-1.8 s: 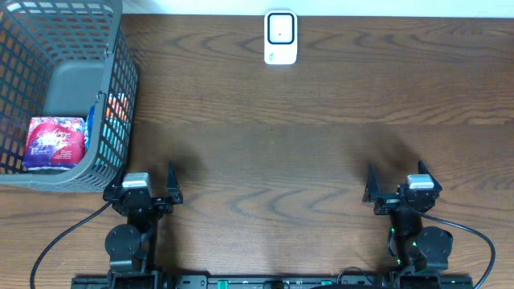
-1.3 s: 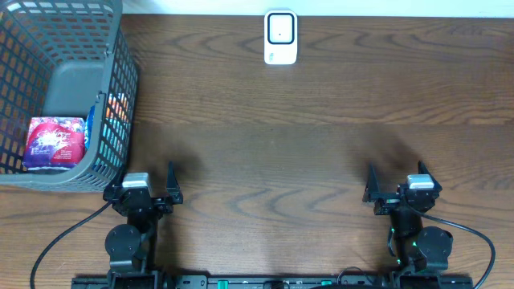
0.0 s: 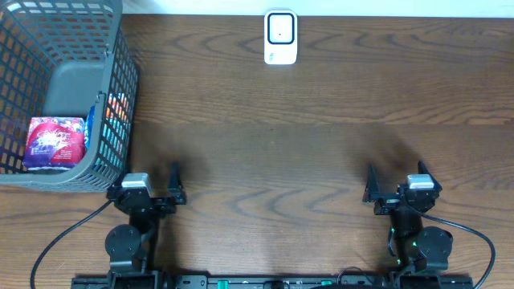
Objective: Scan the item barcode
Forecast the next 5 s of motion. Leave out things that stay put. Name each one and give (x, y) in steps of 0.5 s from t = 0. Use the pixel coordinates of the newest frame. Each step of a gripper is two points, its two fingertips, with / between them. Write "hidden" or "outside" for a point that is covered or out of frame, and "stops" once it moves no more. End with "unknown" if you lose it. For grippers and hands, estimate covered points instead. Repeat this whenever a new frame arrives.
left gripper: (126, 163)/(175, 161) (141, 145)/(188, 154) (155, 127)/(200, 148) (169, 108)/(213, 142) (178, 84)/(201, 95) (145, 66)/(161, 72) (84, 54)/(101, 64) (37, 50)/(53, 61) (48, 84)/(64, 76) (55, 103)/(73, 82) (56, 111)/(76, 93)

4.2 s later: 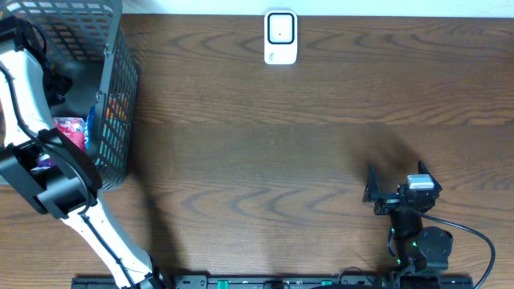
pink and purple packet: (55, 143) (55, 143) (56, 143) (56, 142) (53, 135) (36, 76) (233, 74) (296, 103) (304, 133) stops
left gripper: (53, 100)/(71, 82) (56, 104)/(75, 83) (56, 116)/(77, 100) (55, 123)/(77, 113) (46, 114)/(66, 106) (28, 76)/(45, 68) (233, 90)/(242, 67) (301, 111)/(317, 106) (307, 128)/(327, 132) (241, 63)/(243, 32) (36, 50)/(53, 68)

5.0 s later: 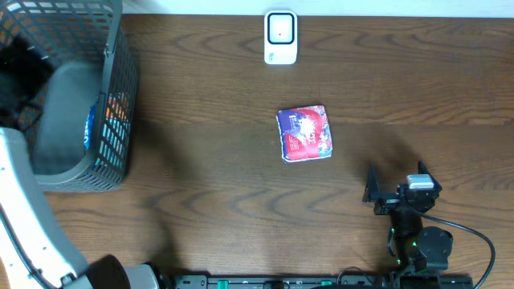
left gripper: (36, 50)/(53, 68) (20, 92)/(35, 80) (36, 108)/(51, 92) (55, 126)/(69, 104) (74, 144)/(87, 116) (84, 150)/(92, 124) (85, 149)/(92, 126) (84, 144)/(90, 133) (53, 116)/(59, 109) (19, 90)/(27, 79) (35, 123)/(53, 95)

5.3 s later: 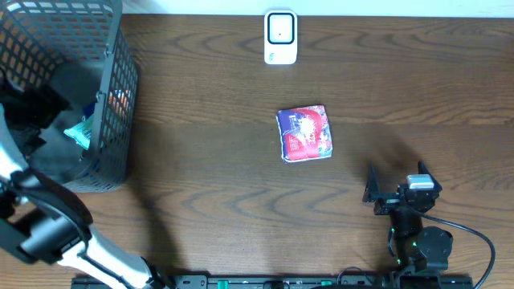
blue Oreo pack: (95, 136) hidden hidden (93, 136) (41, 82) (38, 62) (61, 49) (155, 51) (232, 126) stops
teal packet: (88, 130) (88, 130) (87, 130) (84, 130) (58, 97) (74, 144) (75, 158) stops
left gripper: (45, 143)/(69, 104) (66, 138)/(90, 106) (72, 136)/(91, 112) (77, 128)/(84, 117) (38, 90)/(46, 81) (32, 78)/(39, 70) (50, 58)/(55, 45) (146, 45)/(149, 33) (230, 92)/(239, 79) (225, 102)/(243, 96) (218, 118)/(238, 114)

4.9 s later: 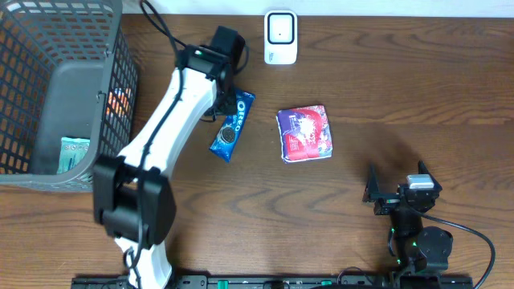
blue Oreo pack: (232, 126) (232, 126) (233, 126) (233, 125) (233, 125) (233, 125) (236, 127) (251, 133) (267, 136) stops
left gripper: (218, 115)/(237, 112) (218, 130)/(240, 125) (227, 132)/(251, 125) (221, 120)/(241, 112) (207, 111)/(227, 102) (218, 122)/(235, 113) (227, 130)/(243, 121) (243, 136)/(258, 127) (255, 131)/(270, 121) (201, 111)/(217, 99) (75, 87)/(90, 74)

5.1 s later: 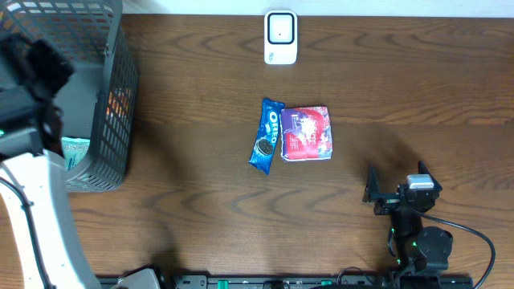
left gripper: (58, 84)/(73, 71) (61, 114)/(76, 99) (70, 134)/(86, 118) (74, 150)/(90, 134) (75, 153)/(89, 141) (74, 151)/(89, 138) (52, 119)/(65, 106) (54, 117)/(67, 104) (73, 140)/(90, 125) (72, 160)/(88, 145) (74, 162)/(87, 149)

